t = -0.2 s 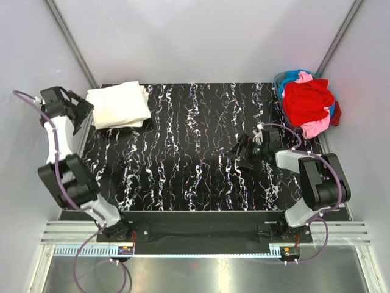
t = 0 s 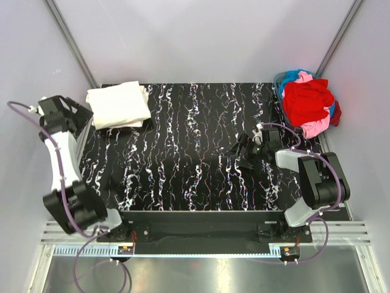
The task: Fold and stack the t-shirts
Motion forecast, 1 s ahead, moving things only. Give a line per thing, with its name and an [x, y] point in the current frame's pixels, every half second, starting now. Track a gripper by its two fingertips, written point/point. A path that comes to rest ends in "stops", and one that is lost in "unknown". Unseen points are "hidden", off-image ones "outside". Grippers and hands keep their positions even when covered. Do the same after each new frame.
robot's left gripper: [77, 134]/[89, 115] [89, 153]/[106, 137] [131, 160]/[152, 156]

